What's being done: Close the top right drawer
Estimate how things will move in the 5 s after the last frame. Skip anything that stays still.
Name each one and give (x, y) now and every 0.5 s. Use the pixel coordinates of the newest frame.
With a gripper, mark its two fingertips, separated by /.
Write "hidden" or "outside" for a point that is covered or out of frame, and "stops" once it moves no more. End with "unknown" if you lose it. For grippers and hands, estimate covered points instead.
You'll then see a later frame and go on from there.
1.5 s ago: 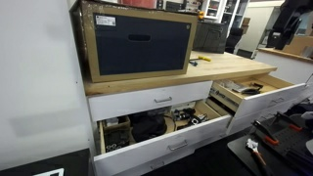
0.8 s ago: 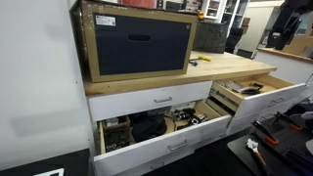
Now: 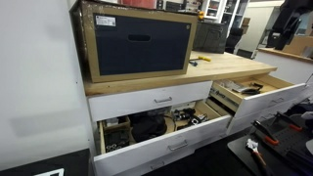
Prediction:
gripper: (276, 50)/(270, 46) (276, 49)/(270, 46) (276, 49)/(270, 46) (276, 49)/(270, 46) (276, 49)/(270, 46) (275, 49)/(269, 46) (276, 49)/(263, 46) (286, 58)/(270, 55) (273, 63)/(258, 60) (265, 66)/(250, 64) (276, 73)/(261, 73)

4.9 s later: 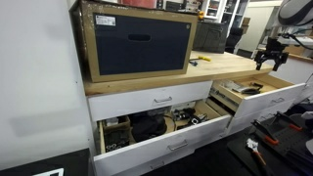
white wooden drawer with metal handle: (256, 94) (256, 94) (256, 94) (256, 94) (256, 94) (256, 94) (256, 94) (256, 94) (253, 93) (249, 92) (244, 89)
gripper: (273, 71)/(258, 70) (282, 79)/(267, 80) (281, 85)/(273, 87) (276, 89)/(276, 89) (273, 93)/(273, 93) (273, 96)/(273, 96) (267, 95)/(267, 96) (265, 99)/(265, 99) (262, 95)/(262, 95) (258, 93)/(258, 93) (250, 90)/(250, 90)

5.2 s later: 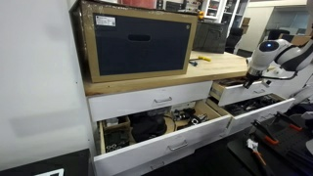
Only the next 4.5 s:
white wooden drawer with metal handle: (241, 88) (236, 85) (234, 83) stops
gripper: (246, 88)/(246, 88) (237, 84)/(237, 84) (233, 85)/(233, 85) (239, 93)/(239, 93) (245, 96)/(245, 96) (238, 95)/(238, 95) (241, 75)/(240, 75) (263, 43)/(263, 43) (280, 31)/(277, 31) (284, 29)/(280, 29)

